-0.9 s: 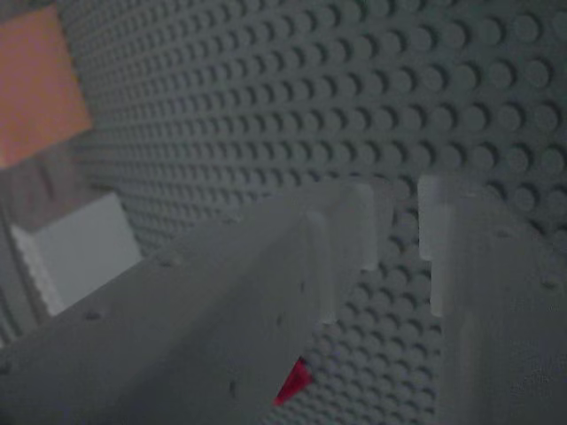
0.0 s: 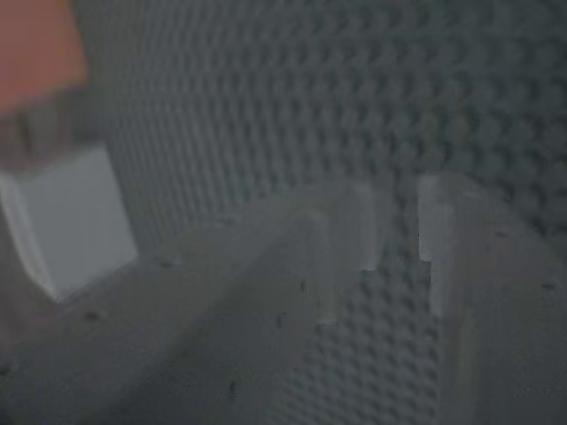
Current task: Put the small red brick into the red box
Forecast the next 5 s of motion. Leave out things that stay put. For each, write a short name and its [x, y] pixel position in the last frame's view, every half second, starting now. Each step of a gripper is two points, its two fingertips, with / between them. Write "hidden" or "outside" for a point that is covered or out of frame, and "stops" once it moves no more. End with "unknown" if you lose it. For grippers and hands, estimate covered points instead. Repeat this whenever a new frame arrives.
small red brick: hidden [180, 197] [250, 191] [366, 182] [384, 191] [377, 205] [372, 212] hidden hidden hidden hidden
gripper: [383, 204]/[427, 204] [273, 197]/[427, 204] [230, 195]/[427, 204] [232, 195]/[427, 204] [263, 197]/[427, 204] [303, 199]/[427, 204] [335, 201]/[427, 204] [357, 202]/[427, 204] [378, 203]/[427, 204] stops

